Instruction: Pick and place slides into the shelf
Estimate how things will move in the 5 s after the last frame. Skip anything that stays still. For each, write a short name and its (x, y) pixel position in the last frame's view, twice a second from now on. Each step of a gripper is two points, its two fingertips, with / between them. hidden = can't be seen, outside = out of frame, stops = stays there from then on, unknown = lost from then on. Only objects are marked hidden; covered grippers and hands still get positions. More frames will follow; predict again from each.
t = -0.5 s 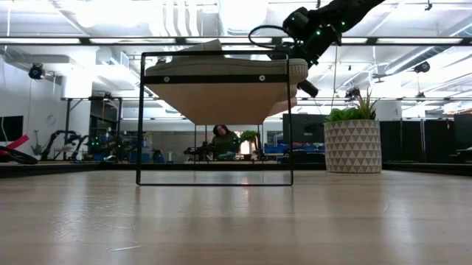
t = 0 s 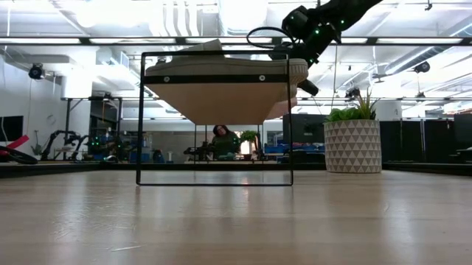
robot's left gripper: outside outside outside (160, 21)/(160, 21) (122, 8)/(122, 8) (116, 56)/(116, 56) (118, 70)/(118, 70) (119, 71)/(119, 71) (119, 71)/(119, 71) (118, 72)/(118, 72) (112, 65)/(112, 65)
robot's right gripper: (273, 96)/(273, 96) (260, 56)/(260, 56) (263, 35)/(263, 35) (273, 29)/(273, 29) (275, 39)/(275, 39) (273, 43)/(273, 43) (299, 66)/(299, 66) (348, 52)/(348, 52) (373, 60)/(373, 60) (375, 69)/(375, 69) (374, 73)/(374, 73)

